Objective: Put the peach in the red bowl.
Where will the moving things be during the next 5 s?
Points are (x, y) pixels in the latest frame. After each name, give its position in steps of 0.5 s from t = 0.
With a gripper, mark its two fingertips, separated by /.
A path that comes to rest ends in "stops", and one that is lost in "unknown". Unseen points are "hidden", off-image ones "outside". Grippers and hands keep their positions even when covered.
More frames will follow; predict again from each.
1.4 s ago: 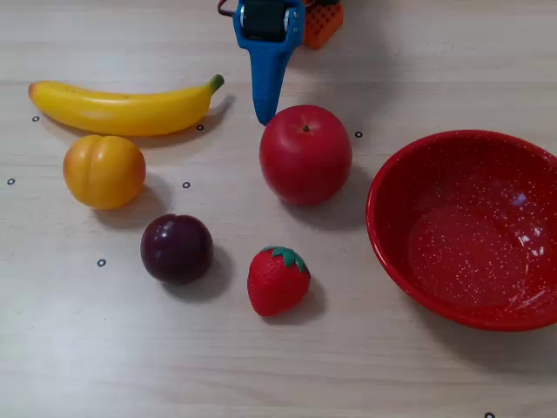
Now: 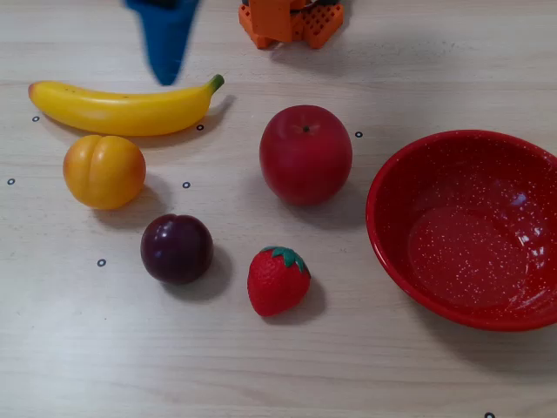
yellow-orange peach: (104, 172) (104, 172) (104, 172) (104, 173) (103, 178) (103, 176) (88, 172) (196, 181) (337, 192) (478, 204) (477, 234)
blue robot gripper: (165, 84)/(170, 80) (108, 139)/(122, 95) (90, 187)/(103, 116) (112, 214)/(116, 140) (111, 227)/(115, 154) (112, 225)/(112, 156) (91, 222)/(96, 153) (214, 225)/(192, 160) (375, 230)/(317, 169) (536, 235)/(442, 179) (554, 213)/(473, 170)

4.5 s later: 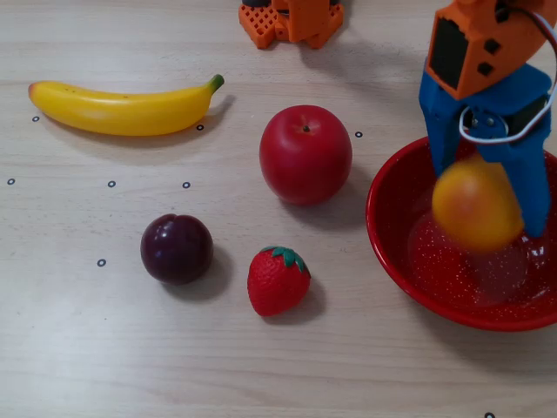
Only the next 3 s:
yellow-orange peach: (478, 204) (477, 234) (454, 226) (441, 243) (438, 247) (437, 245) (435, 243)
blue robot gripper: (536, 235)/(442, 179) (554, 213)/(473, 170) (427, 79)/(410, 68) (308, 71)/(308, 67) (281, 90)/(282, 85) (275, 105)/(276, 100) (269, 120)/(271, 115)

